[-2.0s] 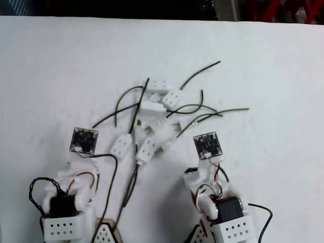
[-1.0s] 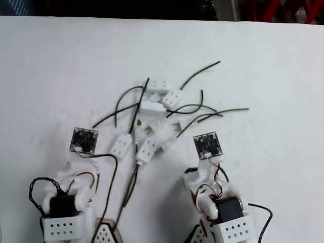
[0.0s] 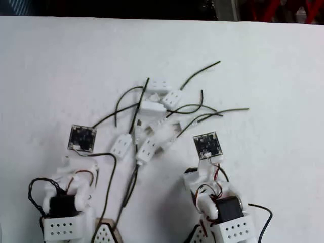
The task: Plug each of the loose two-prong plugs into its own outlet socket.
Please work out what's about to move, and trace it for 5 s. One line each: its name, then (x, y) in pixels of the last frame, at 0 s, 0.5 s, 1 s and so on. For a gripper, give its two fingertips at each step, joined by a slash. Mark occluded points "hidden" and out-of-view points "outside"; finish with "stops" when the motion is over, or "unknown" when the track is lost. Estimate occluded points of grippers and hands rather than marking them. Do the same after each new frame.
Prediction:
right gripper: (189, 169)/(195, 168) (189, 157)/(196, 157) (180, 151)/(189, 149) (169, 146)/(180, 142) (158, 141)/(171, 135) (159, 144)/(171, 135) (163, 148)/(174, 138) (167, 153)/(177, 141) (168, 154)/(177, 142) (166, 155)/(176, 143) (160, 157)/(172, 145)

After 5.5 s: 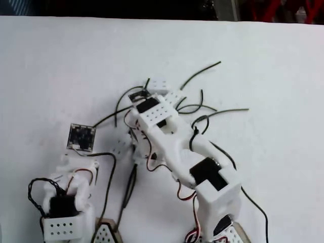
white two-prong plug with black cord: (166, 149) (166, 149) (166, 149) (166, 147) (172, 148) (184, 150) (192, 153) (199, 156) (205, 159) (206, 157) (200, 161)
right gripper: (154, 158)/(168, 147) (155, 156)/(169, 147) (157, 154)/(171, 147) (156, 151)/(170, 146) (166, 155)/(176, 145) (180, 154)/(188, 146) (188, 157)/(195, 149) (196, 160)/(203, 152) (201, 160)/(208, 154) (202, 160)/(209, 153) (196, 165)/(203, 158)

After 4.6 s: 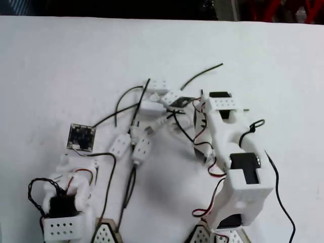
white two-prong plug with black cord: (206, 157) (198, 162) (190, 168) (190, 164) (191, 146) (191, 134) (210, 127) (221, 125) (227, 125) (229, 125) (208, 129)
white outlet socket with black cord: (142, 150) (142, 150) (142, 150) (142, 150) (142, 150) (142, 150) (142, 150) (142, 150) (149, 150) (157, 150) (160, 149)
left gripper: (94, 168)/(88, 167) (94, 168)/(88, 167) (94, 168)/(88, 167) (94, 168)/(88, 167) (94, 168)/(88, 167) (97, 166)/(89, 162) (132, 154)/(109, 140) (155, 161)/(137, 147) (163, 154)/(148, 143) (170, 154)/(153, 142) (146, 152)/(130, 145)
right gripper: (202, 159)/(209, 153) (194, 166)/(201, 159) (187, 173)/(193, 165) (187, 169)/(194, 162) (187, 149)/(195, 144) (186, 133)/(195, 131) (204, 119)/(215, 121) (215, 117)/(226, 120) (222, 117)/(233, 121) (224, 117)/(235, 121) (203, 122)/(214, 123)

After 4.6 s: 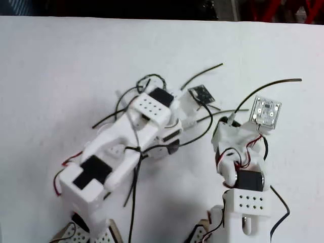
white two-prong plug with black cord: (229, 125) (203, 130) (177, 135) (156, 142) (138, 151) (145, 159) (163, 145) (169, 141) stops
left gripper: (171, 154)/(154, 142) (140, 151)/(124, 146) (110, 148)/(95, 149) (109, 139)/(93, 146) (129, 125)/(109, 138) (146, 135)/(125, 145) (120, 136)/(98, 147) (110, 141)/(89, 149) (111, 144)/(90, 150) (109, 143)/(87, 150) (107, 143)/(86, 150)
right gripper: (224, 117)/(235, 121) (197, 123)/(208, 124) (171, 128)/(182, 126) (150, 137)/(160, 133) (132, 147)/(141, 141) (129, 158)/(141, 148) (152, 141)/(163, 136) (162, 140)/(172, 136) (165, 144)/(174, 139) stops

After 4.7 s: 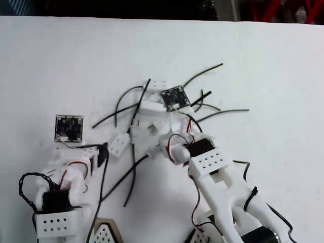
white two-prong plug with black cord: (169, 143) (168, 143) (167, 142) (167, 142) (167, 141) (170, 143) (174, 146) (176, 148) (176, 149) (177, 151) (177, 154)
white outlet socket with black cord: (161, 148) (161, 148) (161, 148) (161, 148) (161, 149) (164, 153) (165, 157) (166, 157) (166, 158) stops
right gripper: (164, 145)/(173, 140) (163, 145)/(172, 140) (162, 145)/(172, 140) (162, 144)/(171, 139) (163, 143)/(172, 139) (165, 144)/(174, 140) (169, 144)/(179, 142) (170, 145)/(181, 143) (171, 147)/(181, 145) (172, 152)/(181, 148) (173, 158)/(181, 153)

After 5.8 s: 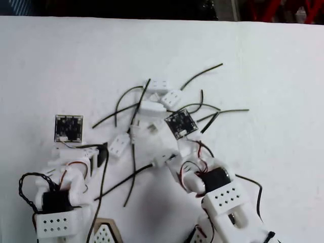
white two-prong plug with black cord: (176, 152) (176, 151) (176, 151) (175, 151) (175, 150) (174, 153) (171, 156) (171, 149) (178, 117) (190, 67) (188, 62)
white outlet socket with black cord: (166, 157) (166, 157) (166, 157) (166, 157) (166, 157) (165, 160) (163, 163) (164, 155) (170, 122) (181, 69) (179, 66)
right gripper: (171, 157)/(179, 152) (171, 155)/(180, 150) (171, 154)/(180, 150) (171, 153)/(179, 149) (171, 153)/(179, 148) (169, 155)/(178, 150) (167, 159)/(175, 154) (167, 152)/(175, 146) (174, 120)/(182, 115) (185, 69)/(194, 66) (183, 64)/(192, 61)

